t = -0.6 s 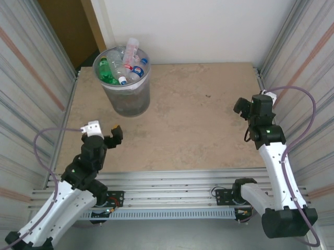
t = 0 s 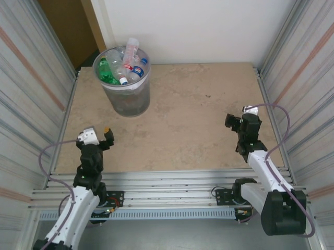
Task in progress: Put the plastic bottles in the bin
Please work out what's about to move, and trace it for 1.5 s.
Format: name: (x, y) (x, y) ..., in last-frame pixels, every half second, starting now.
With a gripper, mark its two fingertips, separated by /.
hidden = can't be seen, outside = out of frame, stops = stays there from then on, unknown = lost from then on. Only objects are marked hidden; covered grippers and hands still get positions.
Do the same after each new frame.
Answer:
robot's left gripper: (86, 134)/(106, 129) (101, 128)/(119, 129) (105, 120)/(123, 123) (102, 112)/(119, 114)
robot's right gripper: (232, 115)/(251, 119) (229, 116)/(247, 119) (225, 116)/(241, 118) (222, 114)/(239, 116)

